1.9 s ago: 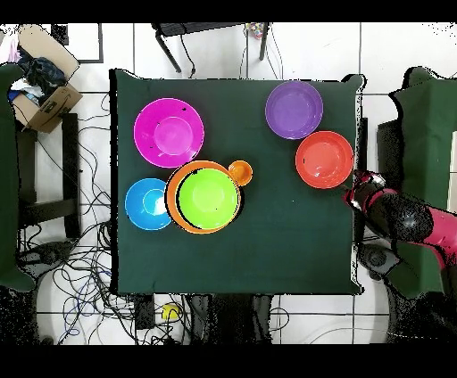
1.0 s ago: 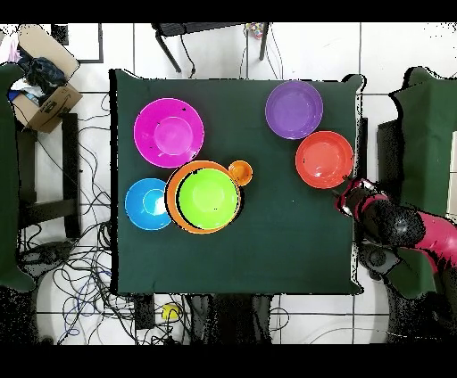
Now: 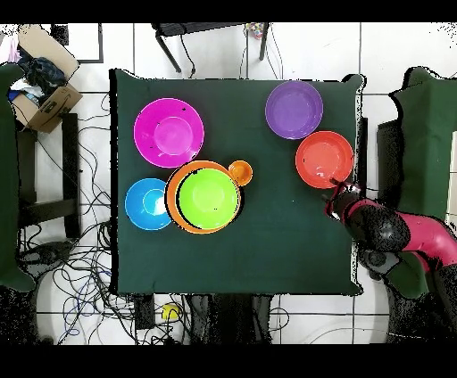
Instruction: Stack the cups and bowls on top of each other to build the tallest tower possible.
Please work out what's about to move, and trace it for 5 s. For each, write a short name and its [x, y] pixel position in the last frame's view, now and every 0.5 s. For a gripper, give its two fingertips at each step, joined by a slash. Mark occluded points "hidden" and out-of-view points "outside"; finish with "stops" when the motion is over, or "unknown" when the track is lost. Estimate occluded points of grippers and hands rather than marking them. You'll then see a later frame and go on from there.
red bowl: [324, 160] [324, 160] [325, 161] [326, 165] [325, 169] [326, 165] [326, 163] [326, 163] [326, 163] [326, 163] [321, 159]
gripper: [324, 195]/[331, 183] [318, 197]/[322, 184] [309, 198]/[313, 186] [303, 199]/[307, 187] [300, 200]/[305, 189] [304, 198]/[309, 186] [311, 192]/[316, 180] [311, 191]/[316, 179] [313, 189]/[318, 178] [310, 188]/[315, 177] [306, 185]/[308, 180]

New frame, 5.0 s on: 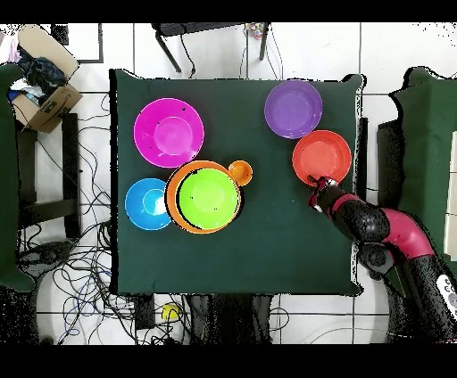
red bowl: [321, 158] [323, 153] [333, 155] [353, 176] [343, 190] [324, 184] [326, 173] [329, 170] [298, 167] [259, 171] [245, 179]
gripper: [308, 181]/[308, 179] [312, 175]/[312, 175] [325, 179]/[325, 179] [340, 202]/[340, 202] [329, 216]/[329, 216] [307, 208]/[307, 208] [309, 199]/[309, 199] [305, 194]/[305, 194] [267, 192]/[267, 192] [230, 195]/[230, 195] [218, 202]/[218, 202]

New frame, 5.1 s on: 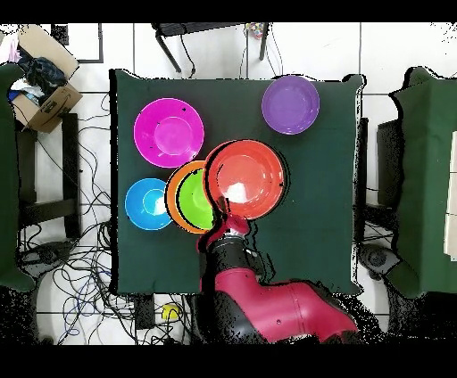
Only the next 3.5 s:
red bowl: [243, 180] [224, 188] [218, 194] [215, 197] [213, 201] [212, 204] [216, 200] [214, 199]
gripper: [220, 200]/[220, 200] [202, 207]/[202, 207] [192, 213]/[192, 213] [192, 216]/[192, 216] [186, 220]/[186, 220] [187, 222]/[187, 222] [191, 217]/[191, 217] [190, 215]/[190, 215]

